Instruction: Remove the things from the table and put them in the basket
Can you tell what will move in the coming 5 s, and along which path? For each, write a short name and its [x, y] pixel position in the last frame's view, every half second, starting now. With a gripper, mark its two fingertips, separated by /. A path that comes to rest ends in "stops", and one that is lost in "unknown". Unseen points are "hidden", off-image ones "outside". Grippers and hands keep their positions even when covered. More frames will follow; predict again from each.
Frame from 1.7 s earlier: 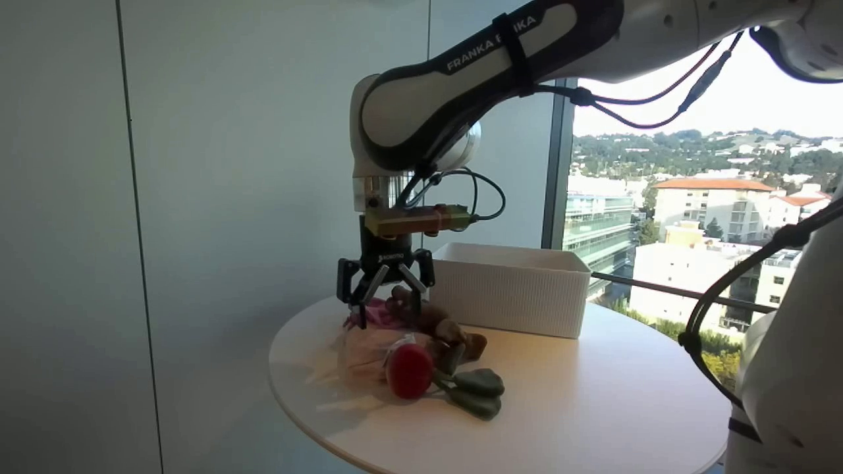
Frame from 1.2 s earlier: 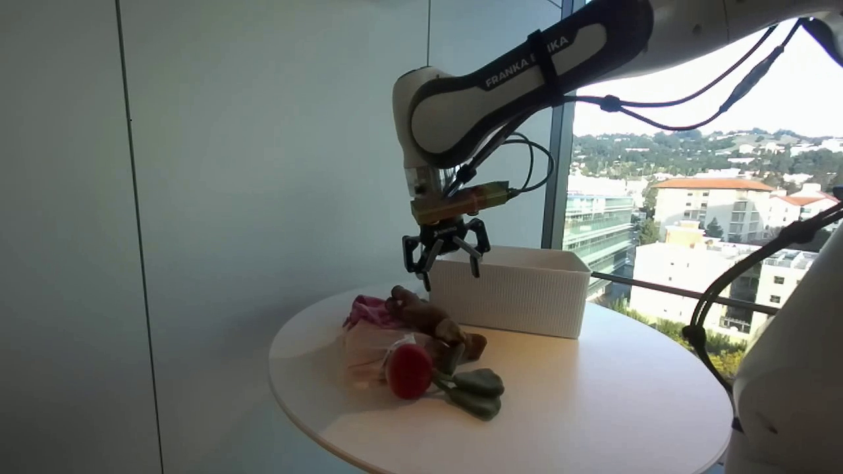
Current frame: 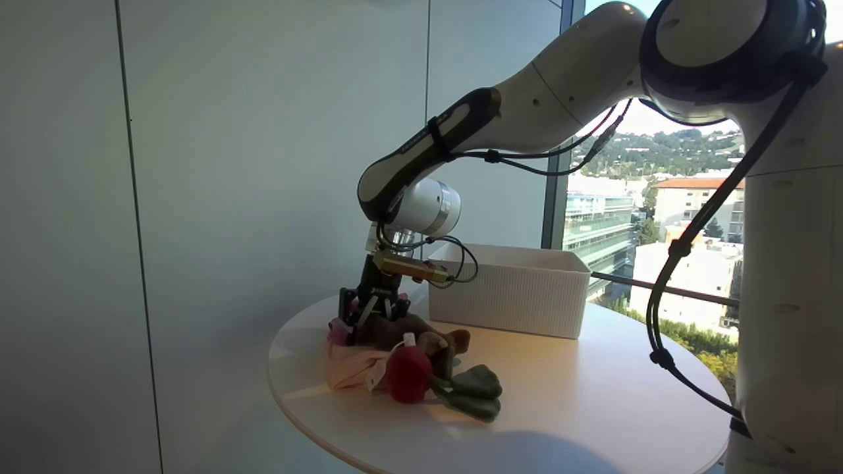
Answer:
brown plush animal: [414, 338] [415, 335] [436, 280] [500, 222] [532, 209] [535, 201] [510, 209] [490, 243] [498, 265] hidden hidden
dark pink cloth: [364, 325] [361, 325] [374, 296] [438, 276] [494, 272] [517, 261] [506, 263] [501, 286] [504, 293] stops
gripper: [379, 347]/[351, 345] [376, 338]/[370, 338] [397, 273]/[392, 273] [458, 196]/[452, 197] [517, 190]/[512, 191] [520, 186]/[515, 187] [500, 178]/[495, 178] [480, 238]/[476, 238] [476, 243]/[460, 245] [456, 194]/[419, 198] [386, 242]/[343, 239]

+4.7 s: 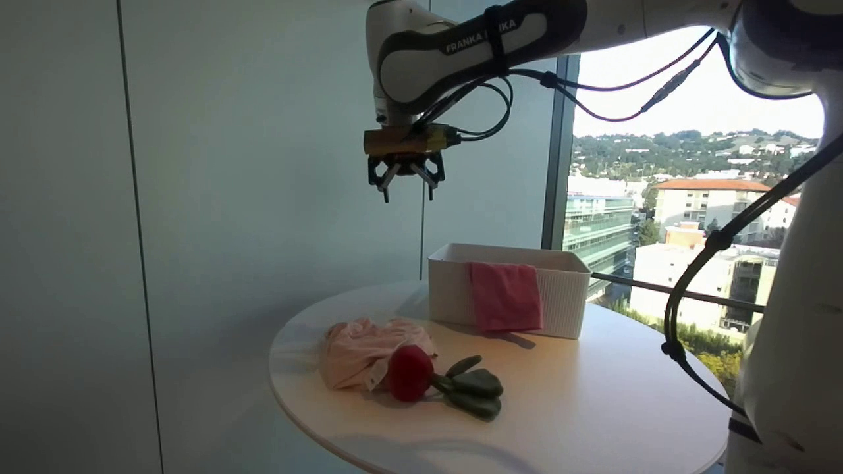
red plush radish with green leaves: [440, 382] [440, 382] [440, 382] [442, 379] [448, 372] [454, 365] [466, 338] [489, 283] [511, 227] [513, 213] [498, 238]
gripper: [430, 197]/[391, 199] [371, 269]/[328, 264] [344, 326]/[298, 316] [398, 347]/[350, 349] [439, 360]/[398, 373] [432, 367]/[419, 372] [440, 302]/[433, 304] [507, 200]/[499, 204] [526, 159]/[519, 161] [499, 196]/[494, 196] [493, 215]/[479, 214]

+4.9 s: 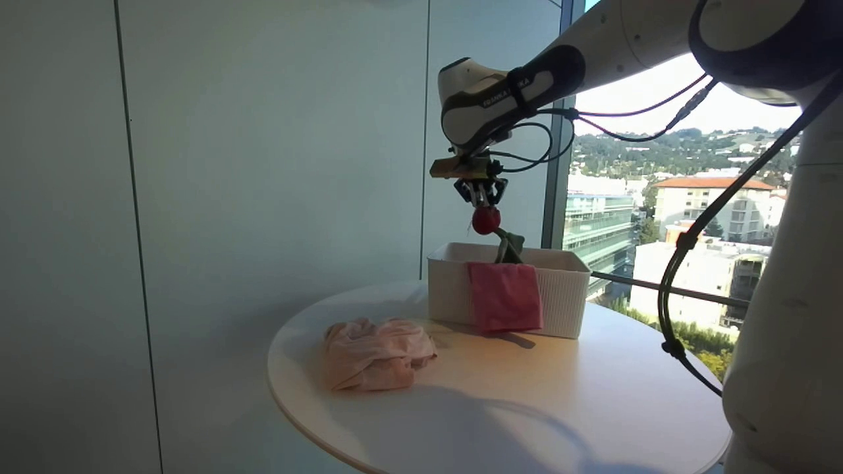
light peach cloth: [377, 353] [377, 353] [377, 353] [377, 353] [377, 354] [378, 354] [380, 341] [382, 321] [422, 279] [494, 218] [510, 227]
gripper: [492, 215]/[484, 215] [484, 193]/[456, 189] [416, 194]/[378, 186] [359, 265]/[318, 253] [373, 314]/[326, 309] [410, 355]/[363, 362] [396, 367]/[365, 372] [384, 332]/[376, 333] [416, 242]/[409, 243] [503, 171]/[496, 173] [517, 192]/[511, 193]

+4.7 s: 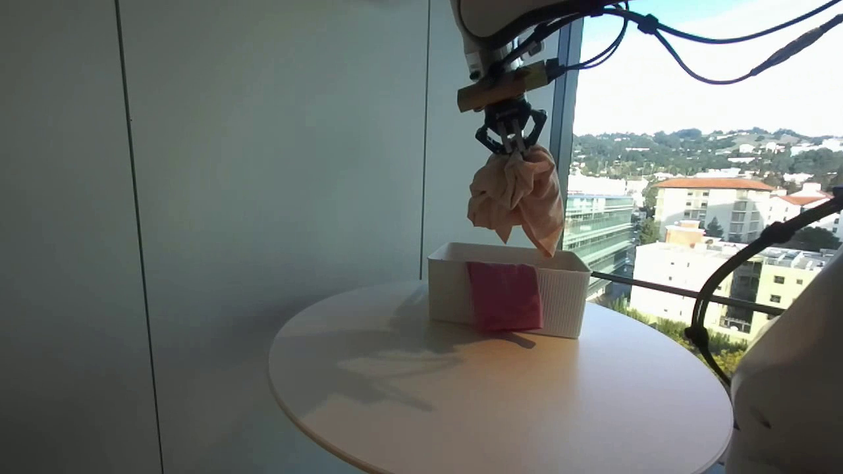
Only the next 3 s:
light peach cloth: [518, 198] [506, 242] [497, 280] stops
gripper: [524, 167]/[518, 169] [501, 208]/[495, 209] [481, 233]/[460, 234] [464, 218]/[422, 215] [470, 256]/[427, 259] [484, 299]/[449, 306] [494, 300]/[462, 307]

